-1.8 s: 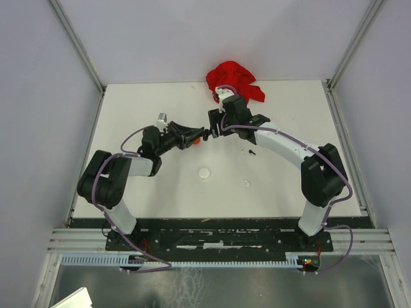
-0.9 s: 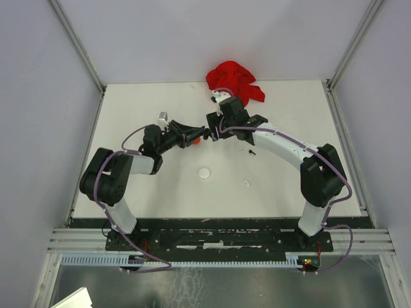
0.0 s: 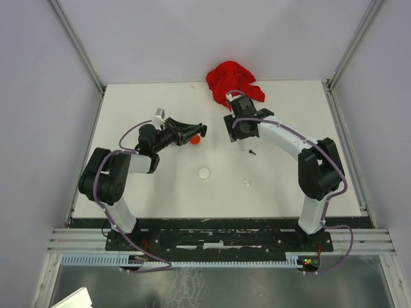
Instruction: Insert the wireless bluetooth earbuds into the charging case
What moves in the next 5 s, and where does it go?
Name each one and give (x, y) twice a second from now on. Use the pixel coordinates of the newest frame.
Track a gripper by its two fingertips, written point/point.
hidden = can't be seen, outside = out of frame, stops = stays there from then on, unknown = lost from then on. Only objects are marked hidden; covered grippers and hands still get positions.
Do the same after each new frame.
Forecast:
black charging case: (204, 131) (205, 133) (205, 133) (205, 133) (205, 133) (205, 133) (210, 137) (215, 139) (216, 136) stops
black earbud: (252, 152) (252, 152) (252, 152) (252, 152) (252, 152) (251, 150) (243, 139) (222, 126) (215, 130) stops
robot's left gripper: (200, 129)/(200, 127) (201, 131)/(201, 129) (201, 131)/(201, 129) (201, 132)/(201, 130) (201, 132)/(201, 130) (201, 132)/(201, 130) (207, 137)/(207, 135) (212, 136)/(212, 134) (213, 133)/(213, 132) stops
robot's right gripper: (233, 138)/(246, 134) (245, 147)/(256, 142) (247, 151)/(256, 147) (248, 153)/(255, 150) (249, 152)/(254, 150) (251, 151)/(252, 150) (241, 132)/(243, 132) (220, 124)/(221, 123) (215, 126)/(216, 125) stops

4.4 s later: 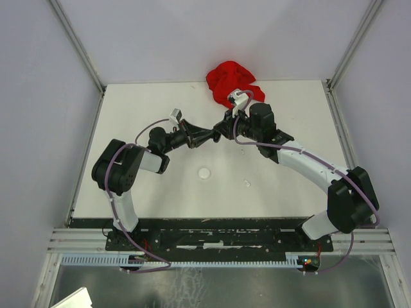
black charging case: (216, 137) (216, 135) (216, 134) (216, 133) (213, 131) (211, 129) (211, 130) (213, 132) (216, 133) hidden hidden
robot's left gripper: (213, 134)/(213, 132) (214, 132)/(213, 130) (214, 131)/(213, 129) (214, 131)/(213, 129) (206, 129)/(206, 127) (209, 129)/(208, 126) (209, 130)/(209, 127) (210, 135)/(209, 132) (214, 133)/(214, 130) (214, 135)/(215, 133) (212, 137)/(216, 132)
robot's right gripper: (215, 126)/(216, 125) (216, 129)/(217, 128) (215, 130)/(220, 127) (220, 122)/(228, 118) (224, 138)/(237, 132) (209, 142)/(227, 132) (212, 135)/(231, 126) (222, 134)/(242, 126) (220, 154)/(237, 145) (210, 176)/(224, 164) (202, 177)/(214, 164)

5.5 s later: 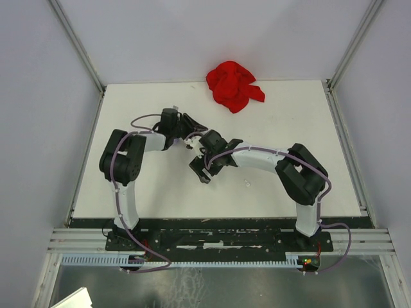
white charging case: (204, 173) hidden hidden hidden (213, 158) (213, 158) (212, 158) (212, 148) (211, 137) (211, 134) (212, 132)
robot's left gripper: (203, 135)/(207, 129) (184, 133)/(187, 127) (179, 138)/(181, 132) (190, 141)/(193, 136) (201, 145)/(204, 142) (208, 152)/(211, 149) (212, 155)/(213, 154) (212, 149)/(213, 148) (208, 136)/(208, 134) (207, 132)/(207, 130) (207, 131)/(206, 129)
robot's right gripper: (201, 181)/(212, 168) (200, 182)/(209, 170) (202, 177)/(208, 168) (208, 155)/(213, 146) (211, 161)/(213, 151) (212, 163)/(214, 152) (212, 163)/(215, 152) (214, 153)/(221, 140) (224, 136)/(232, 136) (218, 127)/(223, 132) (216, 126)/(220, 131)

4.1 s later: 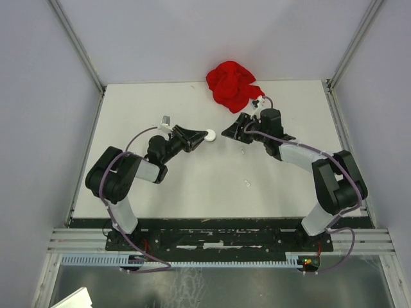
robot's right gripper: (222, 133)/(230, 136) (218, 125)/(222, 130) (216, 127)/(219, 132) (214, 129)/(216, 132) stops

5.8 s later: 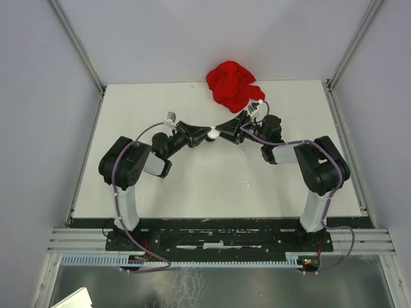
white charging case: (213, 133) (211, 135) (212, 136) (213, 139) (213, 142) (212, 139) (212, 137) (209, 138) stops
robot's left gripper: (211, 130)/(210, 128) (208, 131)/(208, 129) (209, 133)/(210, 131) (210, 137)/(211, 135) (210, 139)/(211, 137) (210, 135)/(211, 133) (208, 133)/(209, 131) (205, 134)/(206, 133) stops
robot's right gripper: (216, 128)/(219, 134) (214, 131)/(228, 131) (218, 141)/(234, 140) (218, 140)/(235, 139) (217, 140)/(233, 139) (217, 142)/(234, 141) (229, 146)/(245, 145) (237, 149)/(248, 146) (238, 148)/(248, 146) stops

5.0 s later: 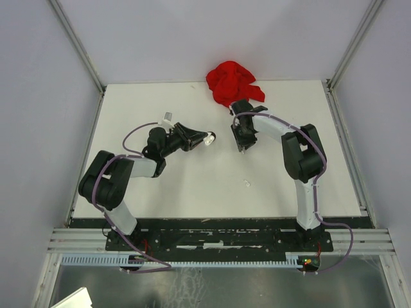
white charging case: (209, 139) (209, 140) (211, 141) (213, 141) (217, 139) (218, 138) (218, 138) (218, 138) (216, 138) (213, 137) (210, 136)
white earbud: (243, 151) (243, 151) (243, 151) hidden (221, 132) (220, 133) (220, 133) (219, 134) (218, 135) hidden hidden
robot's left gripper: (206, 136)/(207, 134) (206, 136)/(207, 134) (208, 139)/(208, 137) (214, 135)/(214, 133) (216, 135)/(216, 133) (216, 135)/(216, 132) (217, 135)/(217, 133) (217, 134)/(217, 132) (217, 133)/(217, 131) (218, 131)/(217, 129) (208, 132)/(207, 130)
robot's right gripper: (240, 150)/(246, 148) (241, 149)/(245, 148) (243, 145)/(243, 145) (225, 133)/(225, 133) (223, 129)/(223, 129) (222, 129)/(222, 129) (222, 130)/(222, 130) (221, 131)/(221, 131) (220, 132)/(220, 132) (218, 136)/(228, 127) (231, 132)/(245, 127)

